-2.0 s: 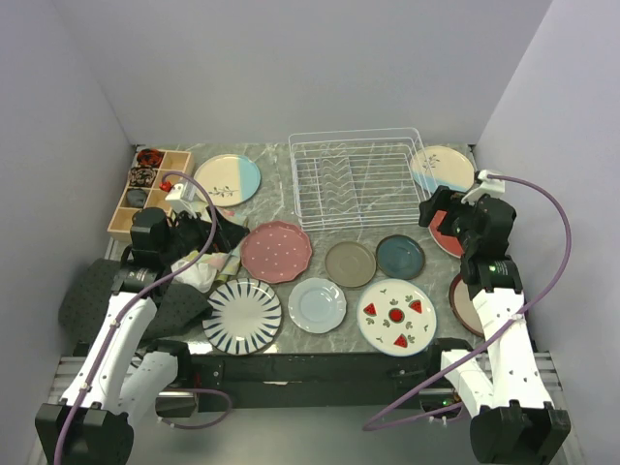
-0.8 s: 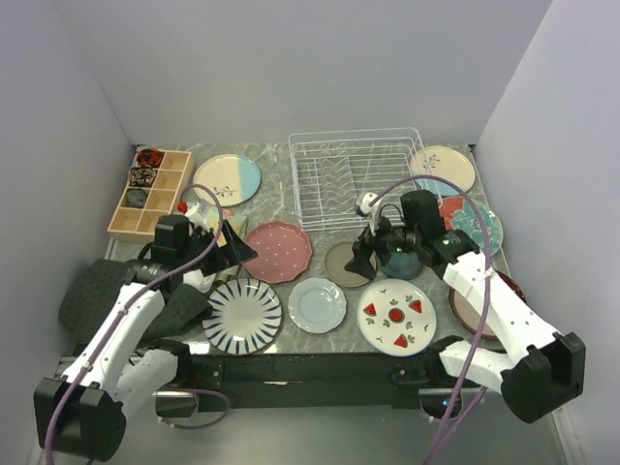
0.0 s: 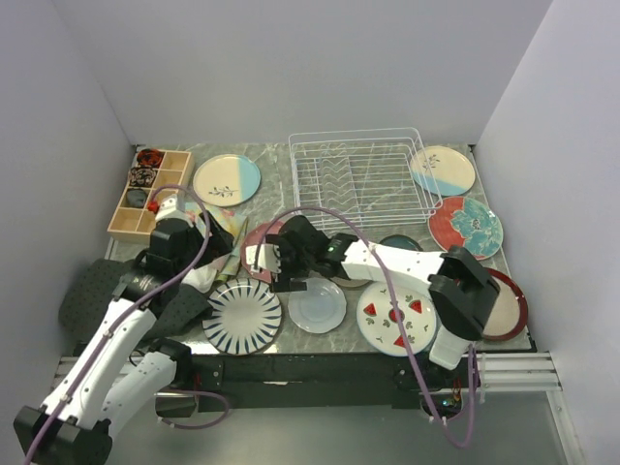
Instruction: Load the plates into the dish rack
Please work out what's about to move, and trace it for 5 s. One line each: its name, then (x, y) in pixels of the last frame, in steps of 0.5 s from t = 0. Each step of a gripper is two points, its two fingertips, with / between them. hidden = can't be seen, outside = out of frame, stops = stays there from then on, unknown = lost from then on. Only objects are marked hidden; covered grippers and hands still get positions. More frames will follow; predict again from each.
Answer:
pink polka-dot plate: (276, 252) (276, 252) (275, 251) (274, 251) (273, 250) (274, 251) (273, 252) (267, 250) (263, 235) (263, 210) (273, 183)
robot's left gripper: (202, 249)/(231, 236) (174, 246)/(202, 228) (175, 249)/(202, 230) (207, 273)/(227, 251) (225, 275)/(238, 247) (241, 276)/(253, 250) (249, 264)/(258, 244) (250, 258)/(253, 253) (236, 244)/(241, 241) (231, 211)/(237, 211) (249, 162)/(255, 165)
robot's right gripper: (284, 283)/(282, 251) (284, 287)/(280, 263) (282, 283)/(280, 275) (276, 274)/(276, 274) (275, 271)/(275, 271) (277, 275)/(277, 275) (272, 275)/(272, 275) (270, 274)/(270, 274) (274, 277)/(271, 251) (310, 236)/(313, 207) (340, 233)/(351, 200)

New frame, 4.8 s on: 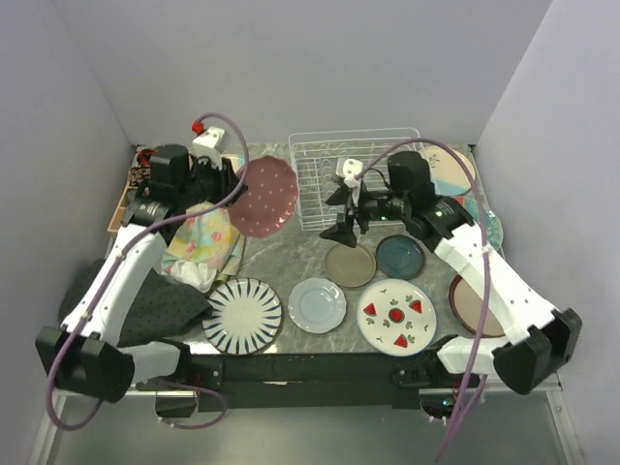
pink polka-dot plate: (263, 197) (284, 167) (304, 142) (316, 132) (324, 125) (327, 123) (329, 124) (331, 130) (333, 136) stops
robot's left gripper: (240, 184)/(246, 186) (267, 142)/(272, 146) (295, 118)/(299, 124) (311, 114)/(313, 121) (315, 108)/(318, 115) (318, 112)/(320, 118) (320, 112)/(322, 119) (322, 120)/(324, 127) (323, 124)/(326, 131) (324, 126)/(327, 132) (323, 115)/(328, 126)
robot's right gripper: (320, 234)/(326, 203) (357, 224)/(371, 194) (360, 227)/(374, 200) (365, 227)/(379, 202) (366, 226)/(381, 202) (368, 227)/(382, 203) stops

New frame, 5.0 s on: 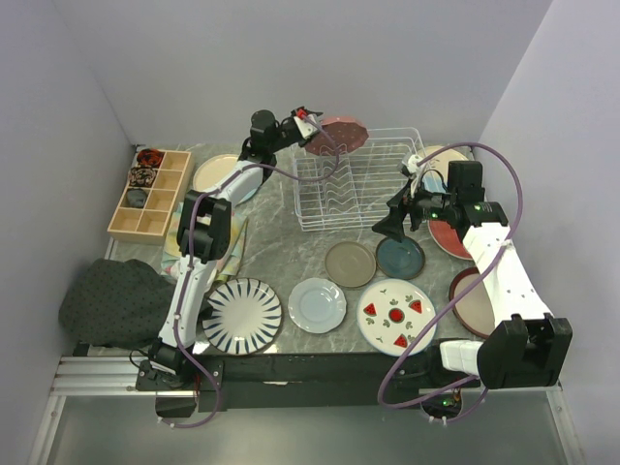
robot's left gripper: (323, 115)/(328, 126) (321, 113)/(327, 125) (321, 115)/(326, 121) (321, 115)/(325, 120) (314, 115)/(319, 120) (311, 115)/(315, 119) (315, 115)/(319, 120) (320, 115)/(325, 122) (315, 118)/(318, 123) stops

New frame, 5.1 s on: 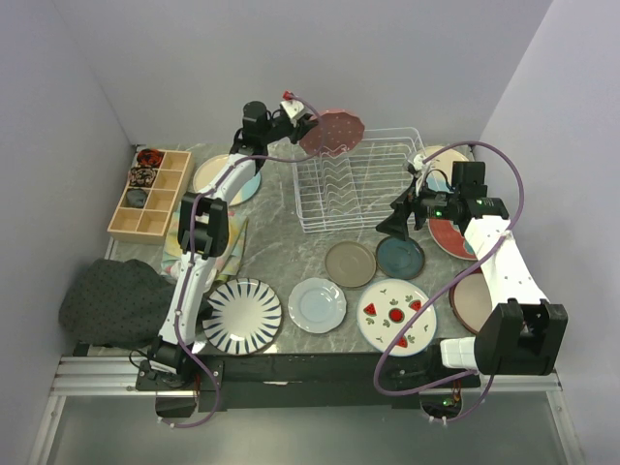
pink polka-dot plate: (332, 134) (337, 136) (343, 137) (343, 140) (334, 138) (328, 137) (335, 138) (337, 140) (333, 140) (331, 145) (330, 146)
robot's left gripper: (316, 119)/(318, 124) (311, 119)/(314, 123) (322, 121)/(327, 129) (323, 130)/(327, 137) (311, 133)/(315, 138) (305, 134)/(309, 137) (312, 134)/(316, 138) (317, 133)/(320, 138) (310, 135)/(314, 140) (307, 142)/(310, 147) (293, 147)/(303, 158)

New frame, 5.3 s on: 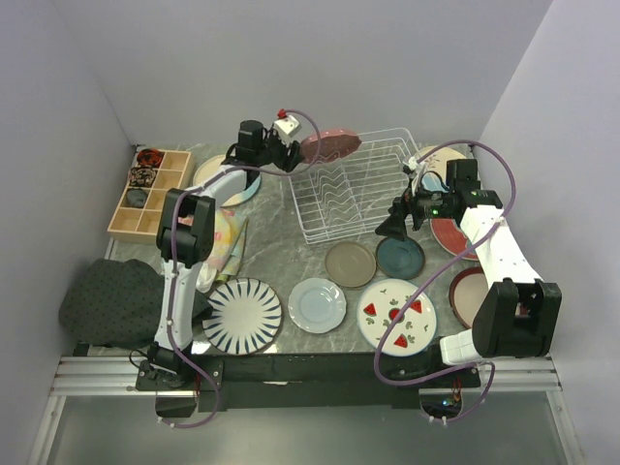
robot's left gripper: (294, 147)/(304, 158) (303, 144)/(312, 153) (310, 133)/(314, 139) (305, 137)/(309, 141) (306, 145)/(309, 149) (301, 150)/(304, 154) (299, 152)/(303, 156) (293, 154)/(305, 162) (303, 147)/(313, 154) (303, 148)/(304, 149) (306, 151)/(307, 152)

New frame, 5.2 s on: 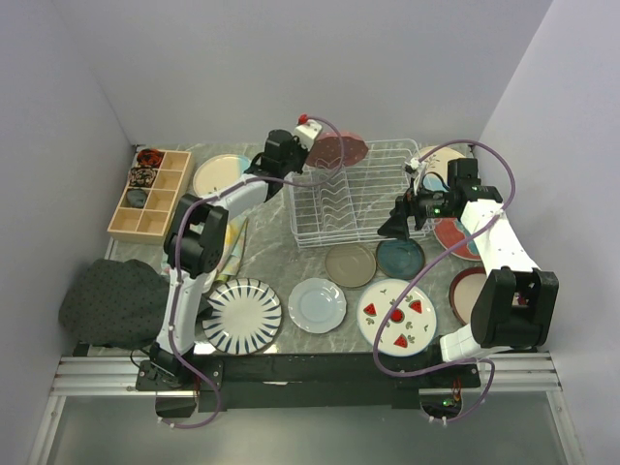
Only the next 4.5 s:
pink polka-dot plate: (336, 150) (337, 157) (340, 158) (346, 155) (348, 153) (350, 154) (350, 154) (347, 154) (351, 140) (350, 136)
robot's left gripper: (305, 153)/(306, 154) (299, 165)/(310, 173) (306, 162)/(317, 170) (313, 153)/(320, 159) (318, 151)/(319, 152) (319, 151)/(319, 151) (318, 151)/(319, 151) (312, 145)/(320, 151) (281, 123)/(303, 137) (255, 131)/(279, 137)
robot's right gripper: (378, 231)/(390, 214) (378, 231)/(390, 214) (378, 231)/(390, 214) (379, 231)/(391, 214) (382, 222)/(399, 204) (350, 152)/(368, 125) (355, 154)/(367, 133) (359, 150)/(361, 143) (367, 138)/(371, 131) (367, 134)/(371, 126)

